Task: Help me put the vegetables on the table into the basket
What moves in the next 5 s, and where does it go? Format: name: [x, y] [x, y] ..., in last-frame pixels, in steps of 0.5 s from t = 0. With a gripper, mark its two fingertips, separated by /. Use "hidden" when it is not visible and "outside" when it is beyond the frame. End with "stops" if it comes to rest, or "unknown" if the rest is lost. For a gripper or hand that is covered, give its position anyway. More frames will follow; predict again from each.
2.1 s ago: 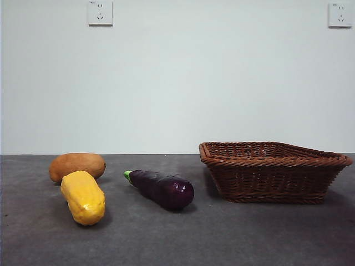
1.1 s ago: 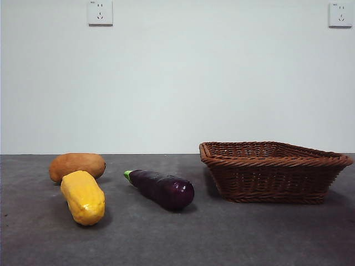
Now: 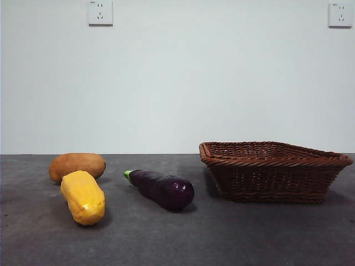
brown wicker basket: [275, 171] [275, 171] [275, 171] [275, 171] [276, 171] [279, 162] [283, 126] [289, 90] [288, 96] [251, 99] [237, 96]
yellow corn cob: [83, 197] [83, 197] [83, 197] [83, 197] [83, 197] [83, 197] [83, 197] [86, 186] [109, 132] [164, 64] [173, 97]
left gripper: outside outside outside outside outside outside [25, 179]/[99, 156] [41, 191]/[108, 180] [96, 131]/[128, 127] [155, 76]/[179, 56] [149, 93]/[193, 59]
right gripper: outside [337, 105]/[354, 130] [315, 113]/[348, 137] [288, 132]/[336, 151] [296, 159]/[324, 166] [306, 151]/[312, 152] [307, 111]/[313, 112] [316, 73]/[321, 75] [313, 77]/[319, 78] [272, 76]/[278, 76] [258, 70]/[264, 71]

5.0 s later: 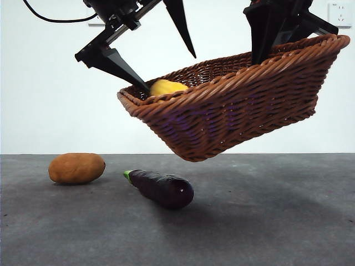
brown wicker basket: [236, 96] [279, 108] [296, 113] [295, 113] [292, 111] [292, 111] [296, 105] [280, 91] [273, 88] [291, 99] [313, 107]
yellow corn cob: [171, 96] [223, 116] [246, 118] [246, 118] [242, 115] [242, 115] [238, 113] hidden hidden [233, 107] [256, 111]
brown potato: [77, 168] [77, 168] [77, 168] [77, 168] [74, 171] [91, 160] [166, 40] [237, 32] [256, 68] [273, 91] [302, 95]
left gripper: [151, 93]/[195, 58] [107, 83]/[136, 80] [73, 134]/[76, 130] [71, 168]/[75, 163] [75, 179]/[78, 172] [98, 162]/[100, 155] [150, 50]/[179, 24] [214, 43]/[256, 14] [209, 62]/[261, 40] [147, 47]/[205, 18] [109, 102]/[166, 89]
right gripper: [256, 70]/[262, 70] [304, 84]/[310, 84] [326, 86]/[331, 85] [324, 86]/[330, 85] [322, 85]/[327, 84] [322, 85]/[327, 84] [318, 85]/[324, 85] [307, 72]/[313, 72] [304, 69]/[310, 70] [318, 77]/[324, 77] [343, 83]/[347, 83]

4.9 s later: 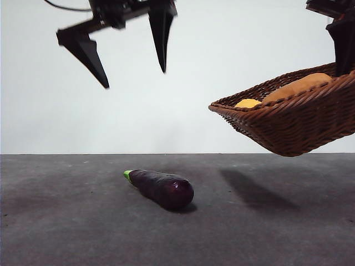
brown wicker basket: [309, 106] [326, 109] [325, 108] [325, 108] [325, 108] [313, 103] [271, 85] [253, 75] [269, 85] [280, 130] [279, 163]
yellow corn cob: [252, 111] [271, 112] [269, 111] [269, 111] [269, 111] [269, 111] hidden hidden hidden hidden [233, 156]
brown potato: [298, 94] [317, 99] [315, 99] [315, 99] [315, 99] [315, 99] hidden hidden [251, 76] [262, 123] [267, 157]
purple eggplant: [161, 189] [161, 189] [161, 189] [159, 190] [154, 175] [169, 108] [200, 42] [212, 17] hidden hidden hidden
left gripper: [108, 88]/[165, 73] [112, 154]/[171, 148] [125, 182]/[184, 174] [127, 188]/[179, 180] [143, 175]/[170, 172] [168, 107]/[194, 107] [193, 46]/[223, 40] [205, 29]/[238, 11] [209, 37]/[247, 0] outside outside
right gripper: [339, 82]/[345, 82] [354, 88]/[354, 88] [354, 87]/[354, 87] [354, 87]/[354, 87] [354, 87]/[354, 87] [345, 84]/[346, 84] [308, 73]/[312, 73] [287, 64]/[293, 65] [297, 68]/[303, 69] [304, 117]/[309, 118] [300, 149]/[308, 151]

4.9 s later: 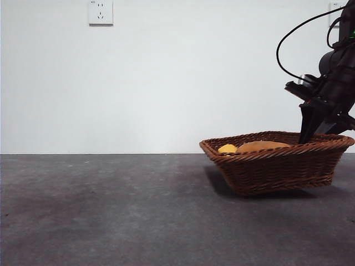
brown wicker basket: [277, 162] [283, 167] [287, 170] stops
yellow corn cob: [232, 156] [238, 158] [242, 160] stops
brown potato: [265, 156] [273, 160] [277, 162] stops
right gripper: [299, 147]/[305, 149] [304, 154]/[324, 159] [309, 112]/[342, 110] outside outside outside [346, 26]/[354, 47] [336, 22]/[354, 44] [328, 19]/[354, 42] stops

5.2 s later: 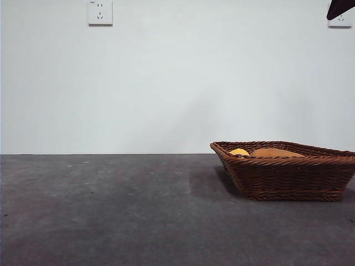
right gripper: [328, 19]/[354, 42] [335, 17]/[354, 40] [346, 15]/[354, 37] outside outside outside outside outside outside outside outside

